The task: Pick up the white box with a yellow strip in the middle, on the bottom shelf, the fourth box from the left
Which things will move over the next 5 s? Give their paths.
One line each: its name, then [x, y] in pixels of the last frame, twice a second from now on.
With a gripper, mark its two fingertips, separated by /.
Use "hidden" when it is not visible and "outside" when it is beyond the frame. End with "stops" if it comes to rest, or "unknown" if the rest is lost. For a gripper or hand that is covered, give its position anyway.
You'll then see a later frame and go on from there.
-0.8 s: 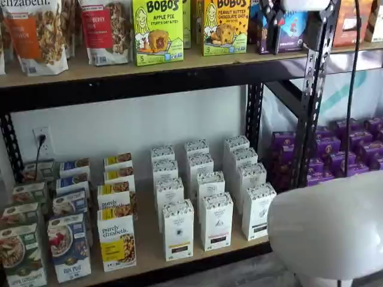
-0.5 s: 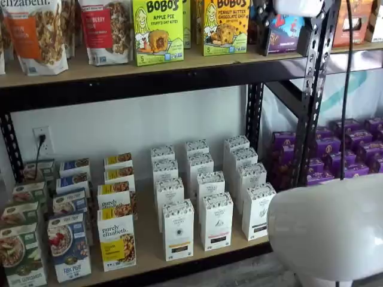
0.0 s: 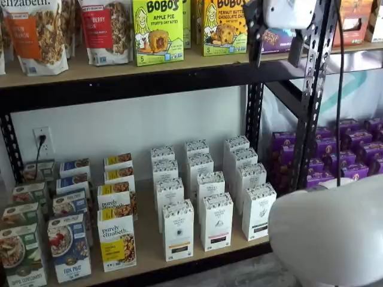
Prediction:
gripper: [256, 60]/[292, 61] [244, 83]/[280, 81] [232, 105]/[266, 102] [225, 118]/[257, 113] [217, 130]/[248, 126] [209, 140]/[238, 137] [203, 151]/[232, 148] [199, 166]/[227, 162] [192, 176]/[219, 172] [186, 179]/[212, 175] [187, 183]/[212, 179]

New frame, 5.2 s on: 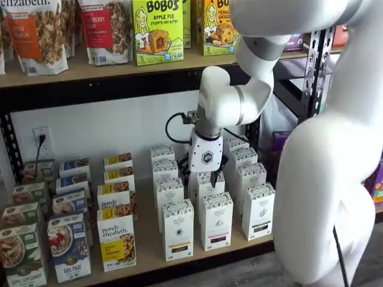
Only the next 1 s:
gripper: [188, 185]/[212, 182] [186, 193]/[210, 189] [181, 199]/[204, 195]

